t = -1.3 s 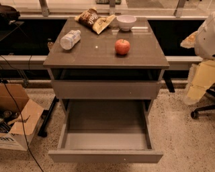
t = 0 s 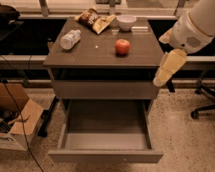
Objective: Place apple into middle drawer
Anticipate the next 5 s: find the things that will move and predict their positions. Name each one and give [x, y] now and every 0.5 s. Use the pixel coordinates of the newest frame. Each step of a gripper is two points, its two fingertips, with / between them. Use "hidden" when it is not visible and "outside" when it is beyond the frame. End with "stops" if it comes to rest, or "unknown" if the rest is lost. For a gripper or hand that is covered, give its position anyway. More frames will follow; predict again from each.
red apple: [122, 47] [122, 47] [122, 47] [122, 47] [122, 47] [122, 47] [122, 47] [122, 47] [120, 48] [119, 51] [124, 57]
robot gripper with yellow fingers: [157, 84]/[160, 40] [147, 71]/[151, 35] [143, 63]/[147, 30] [140, 60]/[145, 28] [130, 57]/[140, 27] [125, 56]/[138, 30] [123, 55]/[136, 34] [117, 54]/[127, 38] [113, 53]/[120, 41] [113, 54]/[117, 44] [117, 60]/[121, 49]

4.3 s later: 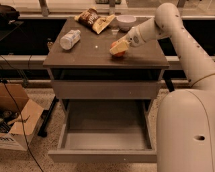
red apple: [118, 49] [122, 55] [127, 60] [129, 72] [125, 87] [123, 99] [124, 110] [127, 119] [127, 122] [126, 125] [124, 129]
robot gripper with yellow fingers: [112, 52]/[116, 43] [116, 58]/[120, 48] [120, 64]/[124, 53] [121, 75]/[126, 63] [118, 91]/[122, 79] [116, 102]/[120, 91] [117, 112]/[122, 103] [120, 121]/[124, 113] [121, 124]/[125, 116] [119, 126]/[124, 119] [118, 130]/[122, 123]

